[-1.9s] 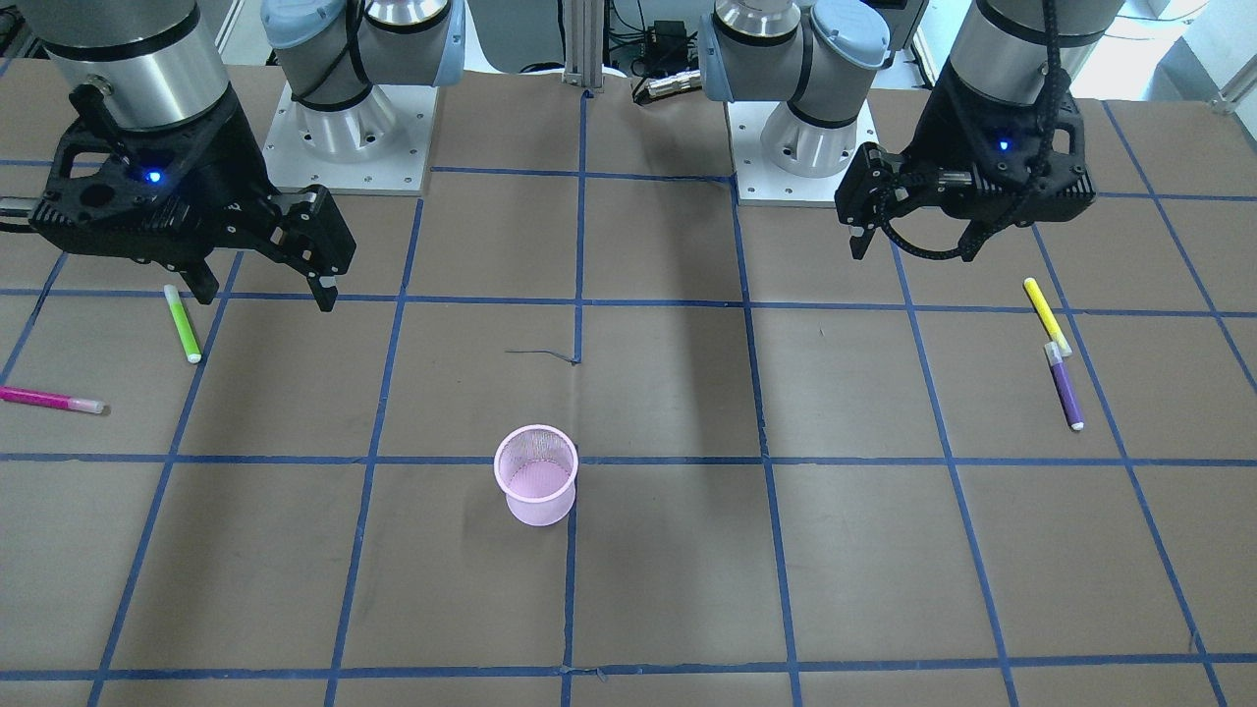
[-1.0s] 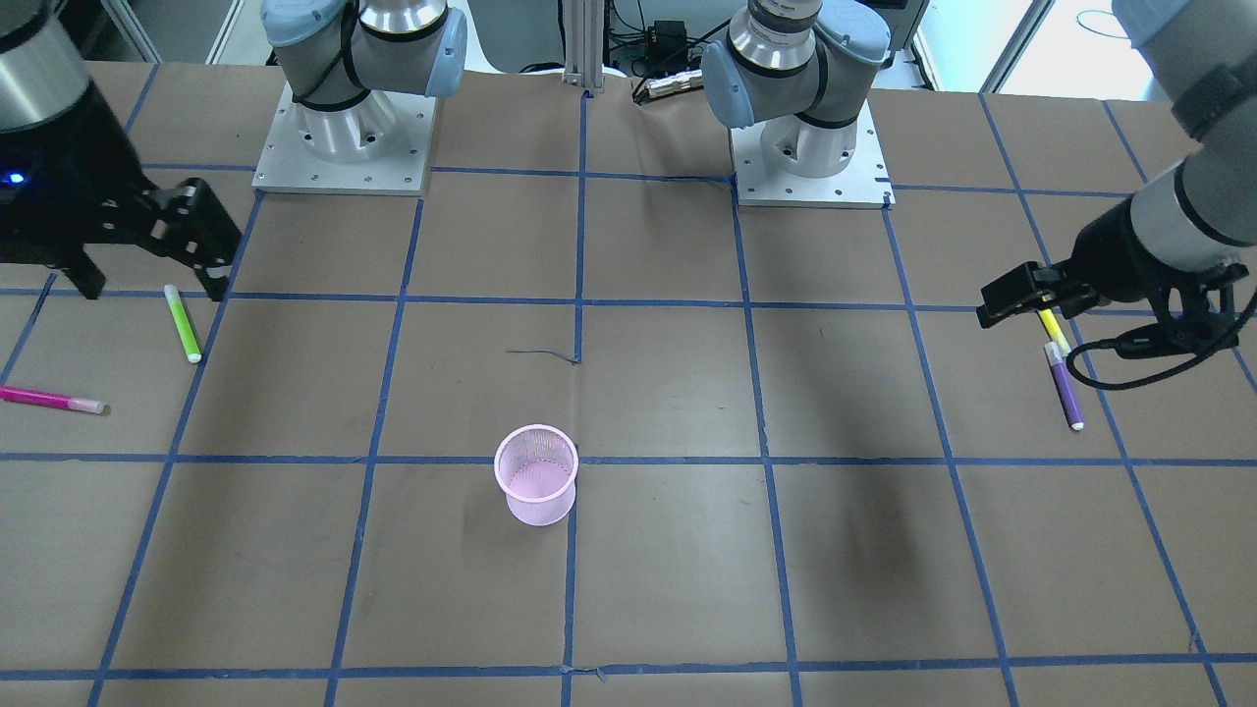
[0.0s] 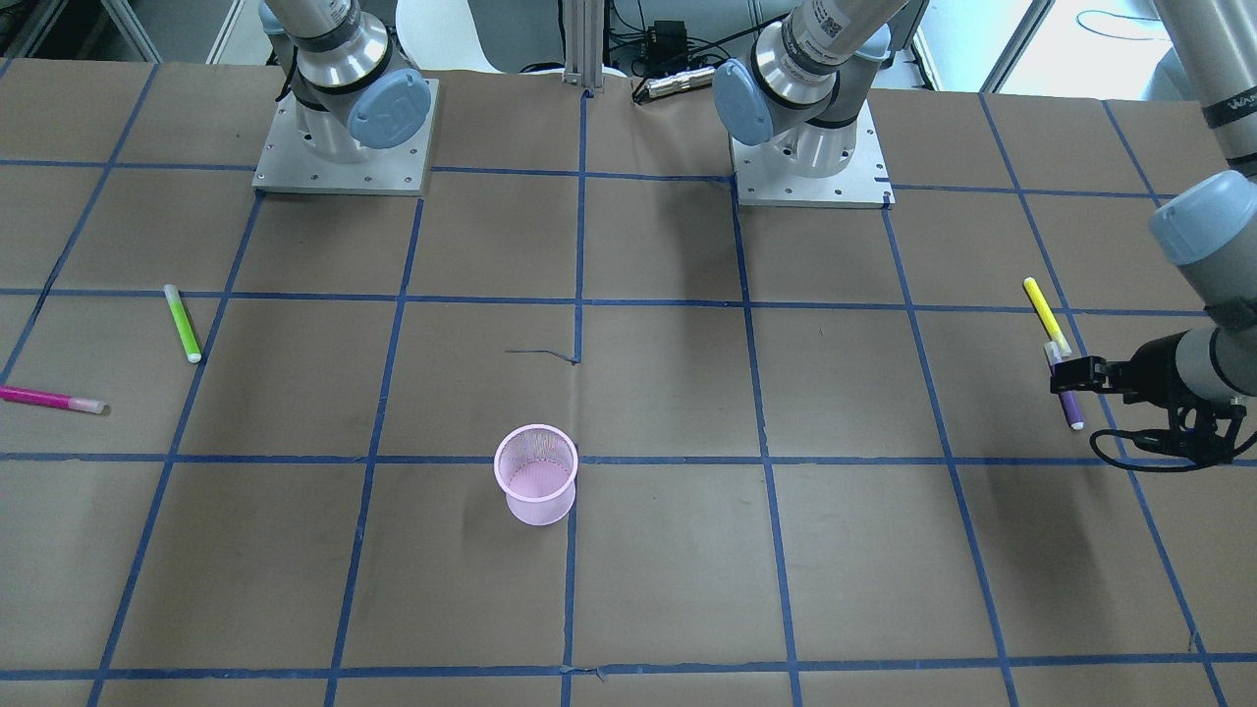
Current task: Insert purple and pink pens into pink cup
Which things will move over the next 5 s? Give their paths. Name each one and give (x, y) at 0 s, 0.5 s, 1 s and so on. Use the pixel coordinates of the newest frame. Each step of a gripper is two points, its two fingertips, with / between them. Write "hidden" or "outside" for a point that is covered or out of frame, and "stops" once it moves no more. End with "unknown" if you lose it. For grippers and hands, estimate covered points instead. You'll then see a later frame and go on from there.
pink pen: (49, 399) (49, 399) (49, 399) (49, 399) (49, 399) (49, 399) (55, 396) (79, 386) (102, 377) (163, 377) (339, 410)
robot's left gripper: (1118, 394)/(1051, 384) (1125, 418)/(1061, 414) (1126, 412)/(1062, 415) (1123, 407)/(1059, 403) (1105, 417)/(1047, 413) (1083, 411)/(1049, 408) (1080, 410)/(1048, 407) (1071, 410)/(1056, 408) (1071, 411)/(1060, 410) (1080, 409)/(1068, 408) (1081, 414)/(1068, 414)
robot's right gripper: outside outside outside (12, 360)/outside (20, 365)/outside (22, 370)/outside (18, 387)/(11, 398) (0, 381)/outside outside (132, 350)/(125, 365) (335, 374)/(328, 388)

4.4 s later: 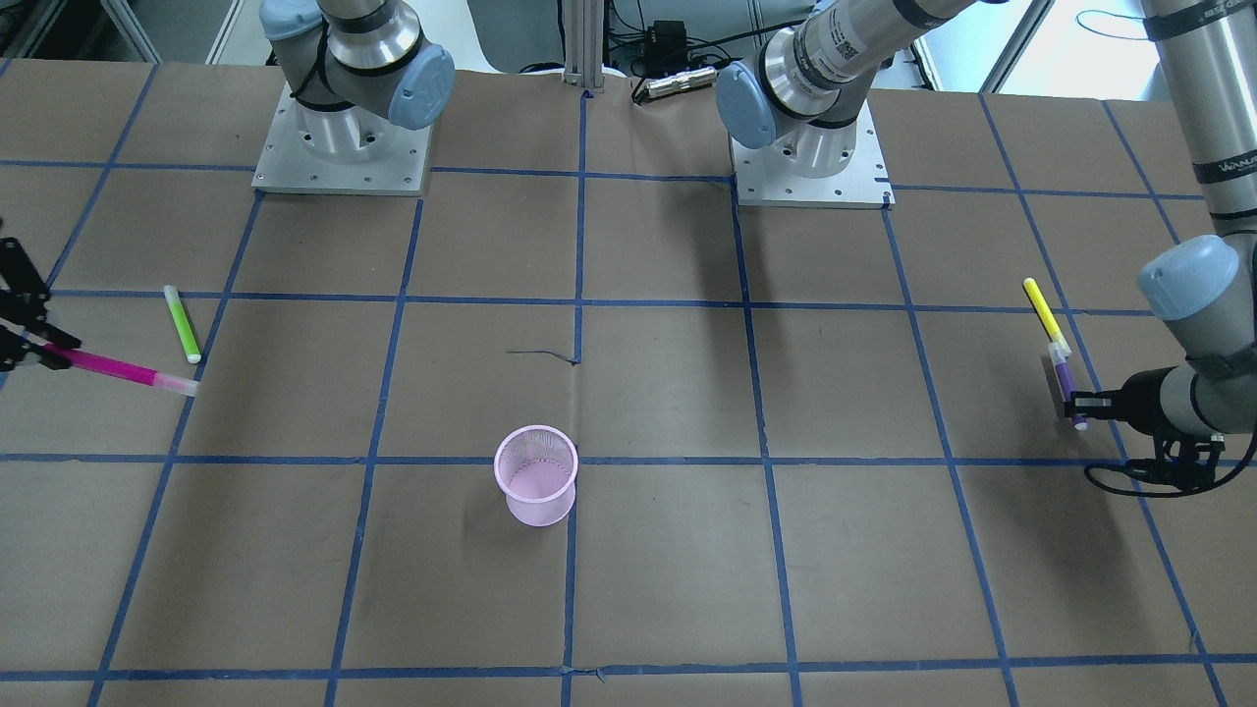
pink pen: (120, 369) (295, 402) (459, 433) (497, 442) (536, 452) (545, 458) (538, 462) stops
purple pen: (1066, 385) (1065, 390) (1064, 395) (1058, 394) (1051, 393) (1028, 405) (994, 425) (947, 442) (827, 443) (707, 443) (602, 447)
robot's left gripper: (1077, 410)/(1066, 409) (1082, 413)/(1069, 412) (1078, 420)/(1066, 419) (1074, 420)/(1062, 419) (1067, 417)/(1055, 416) (1066, 418)/(1053, 416) (1047, 430)/(1032, 427) (972, 463)/(953, 460) (818, 464)/(799, 461) (685, 455)/(667, 452) (613, 452)/(595, 449)
robot's right gripper: (74, 348)/(67, 362) (298, 370)/(291, 385) (419, 398)/(412, 412) (459, 412)/(453, 426) (483, 413)/(477, 429) (487, 386)/(460, 458) (393, 370)/(320, 441) (316, 321)/(197, 354) (346, 284)/(236, 290) (344, 285)/(235, 284) (334, 268)/(223, 262)

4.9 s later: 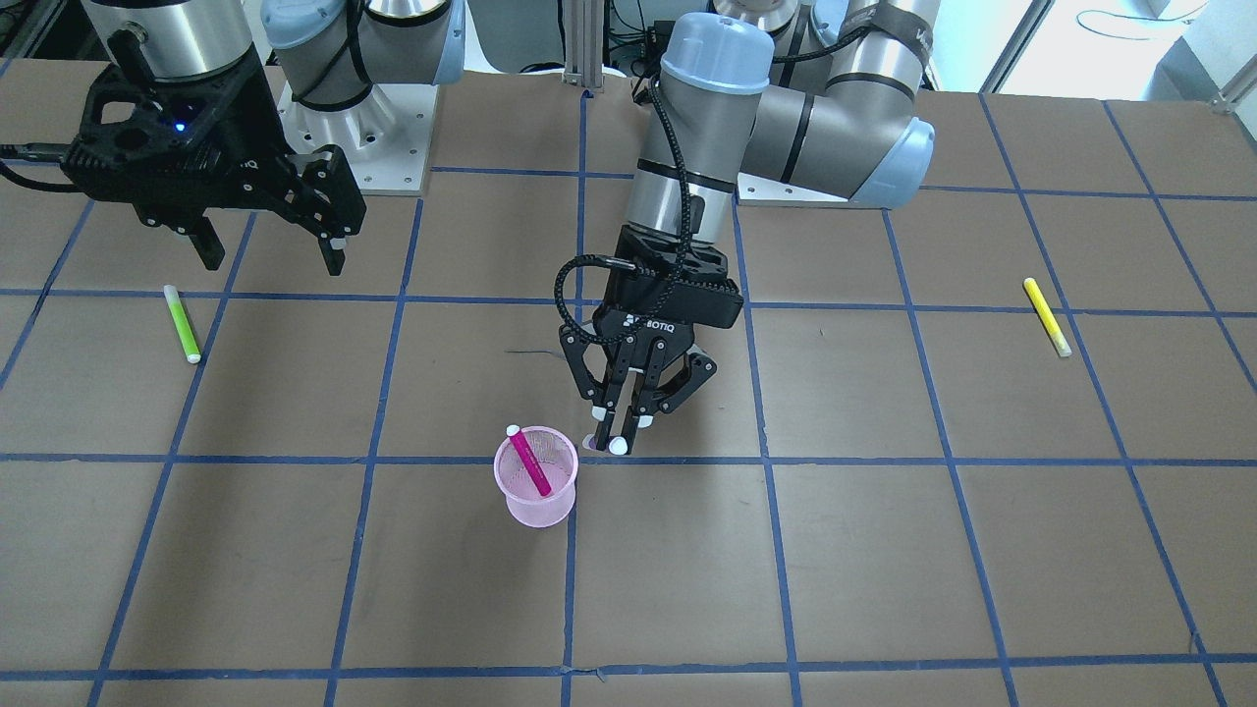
purple pen: (605, 444) (585, 461) (573, 468) (566, 470) (559, 472) (557, 473) (554, 474) (547, 478) stops
robot's left gripper: (620, 451)/(602, 447) (591, 475)/(574, 473) (571, 480)/(554, 477) (571, 478)/(555, 475) (567, 476)/(551, 473) (562, 473)/(546, 470) (579, 472)/(527, 464) (620, 467)/(533, 457) (752, 427)/(658, 416) (959, 294)/(857, 283) (967, 270)/(867, 264)

